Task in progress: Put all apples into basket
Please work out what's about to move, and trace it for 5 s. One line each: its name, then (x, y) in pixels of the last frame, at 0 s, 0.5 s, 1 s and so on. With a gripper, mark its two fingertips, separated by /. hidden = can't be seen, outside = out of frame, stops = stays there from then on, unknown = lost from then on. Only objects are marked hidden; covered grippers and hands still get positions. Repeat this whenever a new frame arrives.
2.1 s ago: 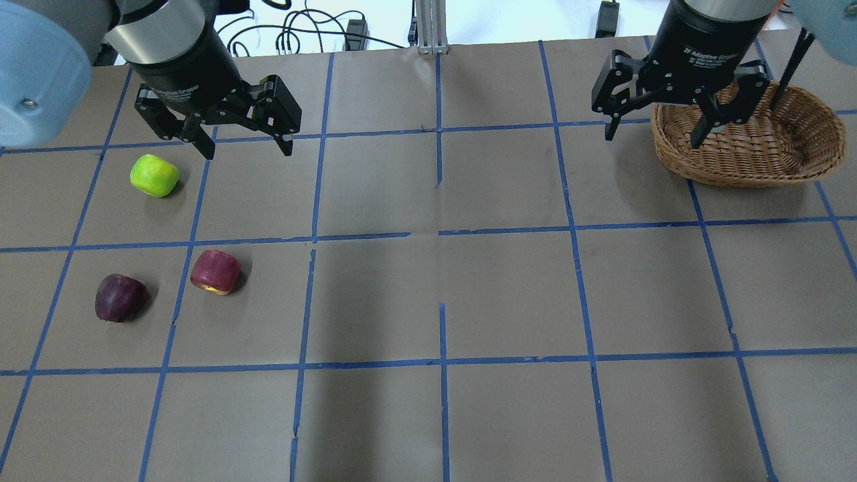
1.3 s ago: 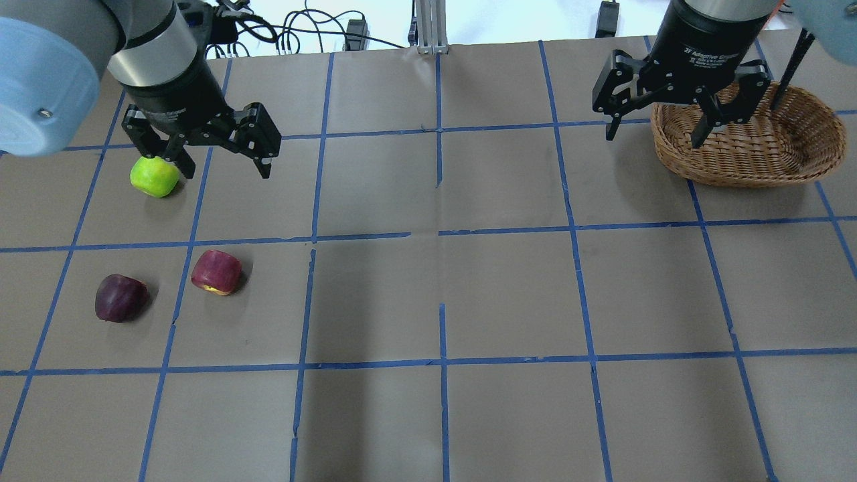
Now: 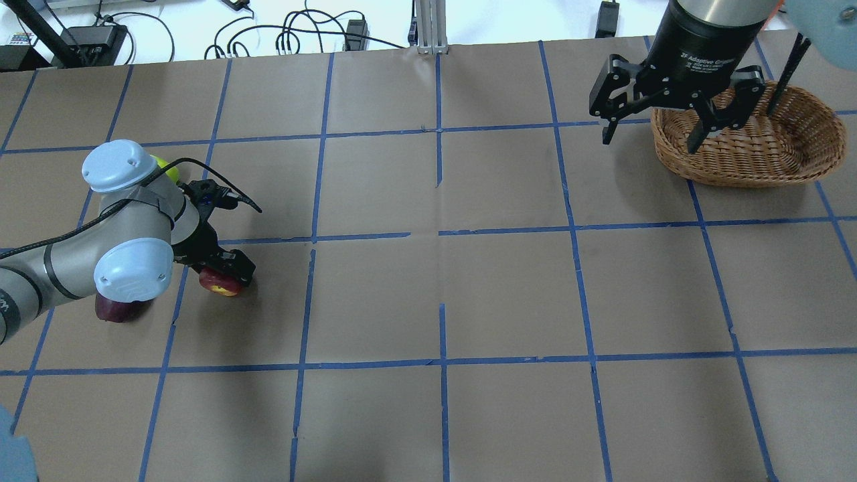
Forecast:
red apple: (222, 274) (245, 254) (360, 220) (435, 233) (443, 232) (443, 232) (443, 232) (443, 232) (443, 232) (443, 232) (459, 217)
dark purple apple: (122, 297) (122, 297) (122, 297) hidden (122, 297) (122, 297) (122, 297) (122, 297) (122, 297) (123, 287) (177, 241)
robot's left gripper: (208, 271)/(249, 281) (224, 252)/(260, 253) (343, 223)/(380, 214) (423, 241)/(457, 226) (397, 214)/(439, 189) (282, 194)/(331, 179) (152, 228)/(201, 230) (90, 277)/(131, 289) (104, 296)/(144, 309) (111, 287)/(144, 295) (151, 238)/(187, 239)
robot's right gripper: (608, 139)/(685, 148) (609, 136)/(686, 145) (609, 138)/(687, 147) (616, 139)/(692, 147) (612, 133)/(681, 142) (515, 149)/(574, 148) (434, 199)/(485, 190) (426, 231)/(474, 221) (416, 234)/(463, 225) (416, 238)/(461, 229) (431, 230)/(467, 222)

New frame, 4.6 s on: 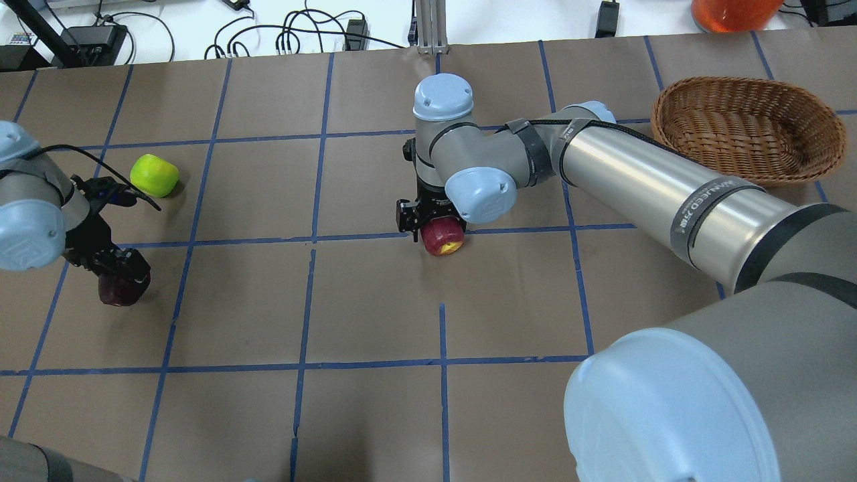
red apple: (443, 232) (465, 213) (618, 157) (767, 112) (816, 126) (808, 126) (793, 126) (783, 129) (791, 133) hidden (791, 133)
dark purple apple: (123, 283) (195, 228) (314, 220) (418, 221) (432, 229) stops
robot's left gripper: (114, 279)/(147, 286) (175, 226)/(213, 224) (310, 208)/(348, 197) (405, 227)/(441, 217) (406, 226)/(451, 212) (318, 178)/(363, 158) (178, 152)/(224, 155) (129, 153)/(167, 167) (138, 159)/(172, 176) (150, 170)/(182, 186) (153, 175)/(185, 183)
robot's right gripper: (417, 238)/(461, 230) (440, 220)/(477, 212) (578, 140)/(621, 140) (750, 112)/(799, 109) (790, 128)/(836, 122) (782, 128)/(826, 122) (769, 124)/(817, 119) (727, 106)/(781, 97) (557, 135)/(606, 127) (444, 190)/(490, 176) (406, 221)/(451, 207)

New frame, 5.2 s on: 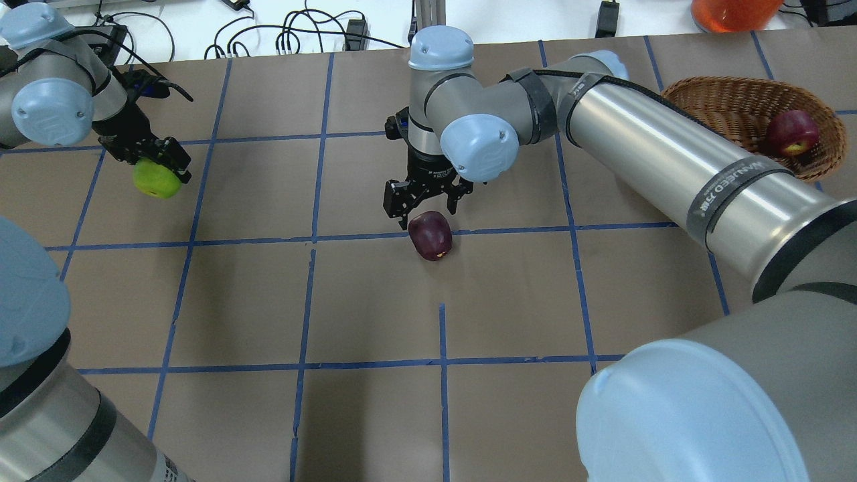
dark purple apple: (430, 234) (431, 235) (436, 227) (512, 167) (619, 115) (742, 121) (748, 130) (751, 133) (747, 133) hidden hidden
green apple: (158, 175) (204, 191) (259, 197) (351, 200) (417, 226) (448, 234) (443, 232) stops
robot's left gripper: (163, 178)/(197, 180) (209, 198)/(246, 191) (251, 204)/(291, 192) (334, 204)/(374, 191) (420, 238)/(460, 229) (430, 233)/(472, 226) (399, 221)/(451, 212) (303, 230)/(368, 227) (216, 189)/(287, 181) (213, 168)/(285, 159) (216, 169)/(288, 161)
robot's right gripper: (404, 230)/(448, 217) (406, 244)/(449, 231) (412, 240)/(449, 229) (480, 176)/(517, 169) (639, 107)/(681, 106) (721, 124)/(761, 121) (727, 137)/(765, 133) (727, 128)/(777, 124) (630, 108)/(681, 102) (466, 171)/(514, 161) (412, 219)/(458, 208)

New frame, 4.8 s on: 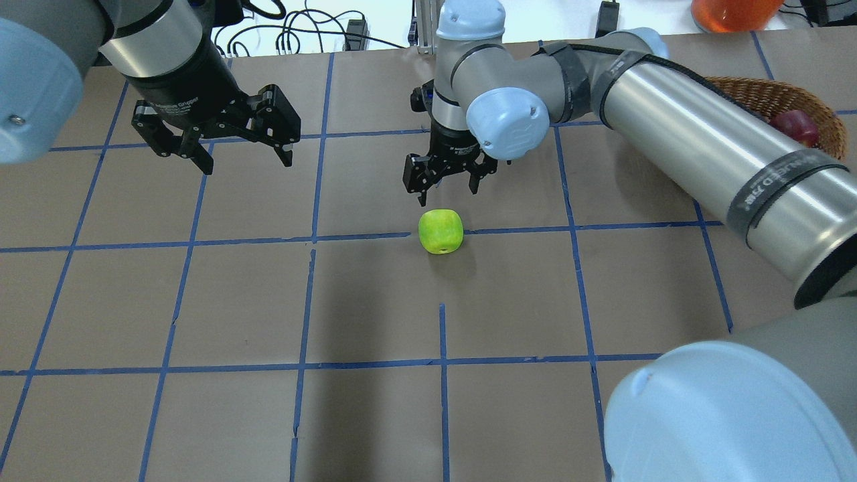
green apple: (441, 230) (441, 231) (442, 231) (444, 227) (502, 176) (632, 100) (713, 111) (715, 131) (714, 136) (713, 142) (712, 146)
robot's right gripper: (424, 203)/(471, 192) (411, 230)/(456, 219) (415, 243)/(458, 232) (420, 231)/(457, 221) (483, 158)/(525, 154) (633, 94)/(679, 93) (685, 113)/(728, 111) (696, 122)/(742, 120) (699, 105)/(752, 104) (661, 95)/(721, 96) (605, 107)/(676, 111)

